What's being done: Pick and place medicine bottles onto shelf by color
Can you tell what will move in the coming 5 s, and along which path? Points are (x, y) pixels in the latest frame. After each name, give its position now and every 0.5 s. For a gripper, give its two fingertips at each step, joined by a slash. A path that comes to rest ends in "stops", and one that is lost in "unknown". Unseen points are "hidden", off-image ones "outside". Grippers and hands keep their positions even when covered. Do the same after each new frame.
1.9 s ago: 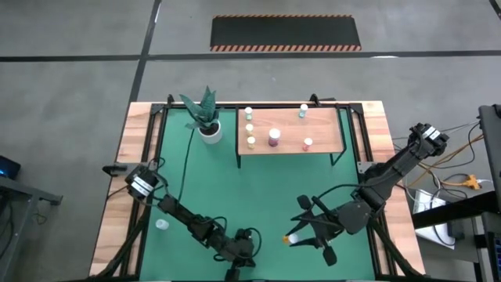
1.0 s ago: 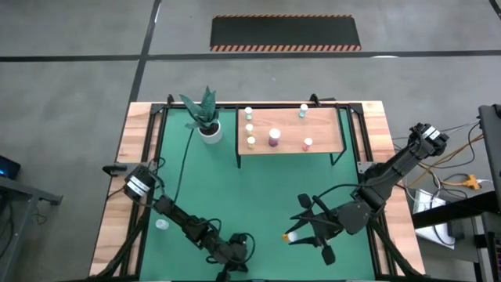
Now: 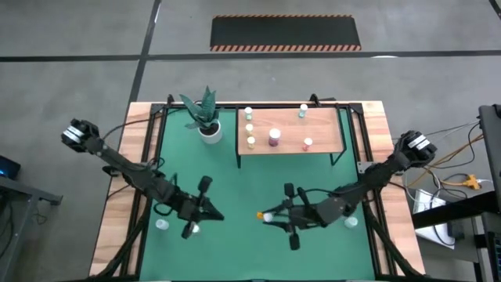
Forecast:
orange medicine bottle with white cap: (265, 216) (251, 196) (268, 142) (280, 120) (278, 111) (283, 114) (296, 120) (309, 122) stops
robot's left gripper: (223, 219)/(223, 219) (211, 203)/(211, 203) (208, 189)/(208, 189) (205, 186)/(205, 186) stops
robot's right gripper: (263, 221)/(262, 214) (249, 198)/(250, 191) (263, 140)/(267, 135) (277, 117)/(280, 114) (272, 108)/(276, 105) (276, 111)/(279, 108) (292, 118)/(295, 115) (304, 120)/(307, 116) (306, 121)/(309, 118) (304, 123)/(309, 118) (311, 116)/(317, 112)

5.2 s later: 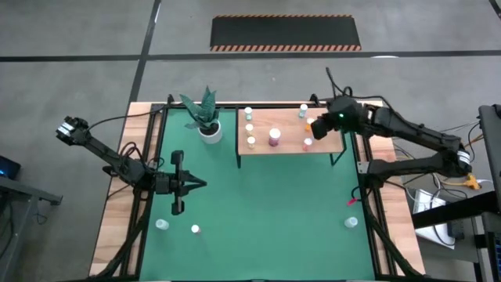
robot's right gripper: (317, 117)/(321, 115) (314, 117)/(314, 117) (318, 120)/(318, 120) (311, 124)/(311, 124) (309, 124)/(309, 124) (310, 125)/(310, 125) (313, 125)/(313, 125) (315, 132)/(315, 132) (299, 149)/(299, 149) (294, 151)/(294, 151) (297, 146)/(297, 146)

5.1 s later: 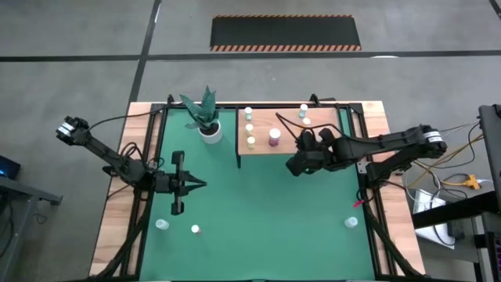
robot's left gripper: (205, 184)/(205, 184) (205, 183)/(205, 183) (205, 183)/(205, 183) (224, 198)/(224, 198) (187, 240)/(187, 240) (170, 229)/(172, 231) (154, 222)/(164, 229) (156, 222)/(165, 228) (160, 226)/(165, 230) (172, 225)/(177, 229) (197, 205)/(201, 209)
robot's right gripper: (298, 146)/(298, 146) (301, 144)/(301, 144) (298, 145)/(298, 145) (281, 190)/(281, 190) (288, 189)/(288, 189) (288, 191)/(288, 191) (288, 191)/(288, 191) (289, 191)/(289, 191) (288, 191)/(288, 191) (291, 191)/(291, 191) (295, 193)/(295, 193)

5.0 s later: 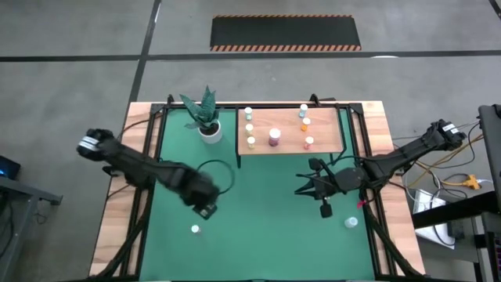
white medicine bottle: hidden hidden hidden hidden hidden (242, 206) (242, 206) (250, 205) (258, 203) (265, 202) (296, 155)
robot's left gripper: (197, 205)/(201, 209) (234, 200)/(235, 206) (242, 202)/(243, 209) (242, 199)/(243, 210) (246, 195)/(245, 208) (242, 197)/(240, 212) (230, 190)/(228, 204) stops
robot's right gripper: (295, 193)/(295, 193) (299, 200)/(299, 200) (299, 200)/(299, 200) (292, 203)/(292, 203) (276, 210)/(276, 210) (254, 215)/(253, 206) (240, 208)/(240, 194) (238, 210)/(238, 201) (246, 214)/(244, 208) (262, 206)/(261, 198) (280, 152)/(283, 144)

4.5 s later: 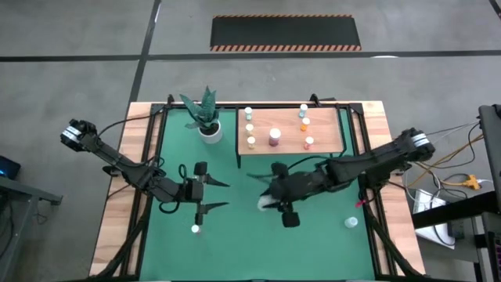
white medicine bottle: (265, 202) (296, 155) (327, 108) hidden hidden hidden hidden (323, 114) stops
robot's right gripper: (262, 206)/(261, 198) (280, 152)/(283, 144) (323, 108)/(328, 104) (319, 114)/(324, 111) (320, 112)/(326, 110) (318, 111)/(326, 109) (320, 109)/(330, 105) (318, 121)/(327, 115) (334, 165)/(341, 158) (343, 208)/(352, 203) (348, 221)/(358, 215)

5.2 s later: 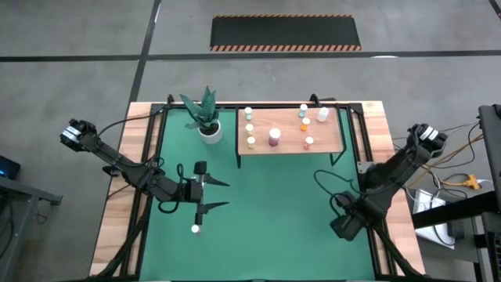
white medicine bottle: hidden hidden hidden (291, 183) (302, 141) (317, 124) hidden hidden hidden hidden hidden
robot's left gripper: (230, 186)/(229, 201) (230, 186)/(229, 201) (230, 186)/(229, 201) (230, 186)/(229, 201) (230, 186)/(229, 201) (230, 186)/(229, 201) (230, 186)/(229, 201) (230, 186)/(229, 201) (230, 186)/(229, 201) (232, 199)/(230, 214) (195, 224)/(197, 235)
robot's right gripper: (348, 225)/(358, 219) (350, 227)/(356, 221) (331, 240)/(335, 235) (295, 188)/(297, 182) (301, 136)/(303, 129) (320, 128)/(324, 123) (328, 142)/(332, 137) (328, 142)/(333, 136) (323, 138)/(329, 132) (304, 137)/(308, 130) (299, 159)/(301, 151)

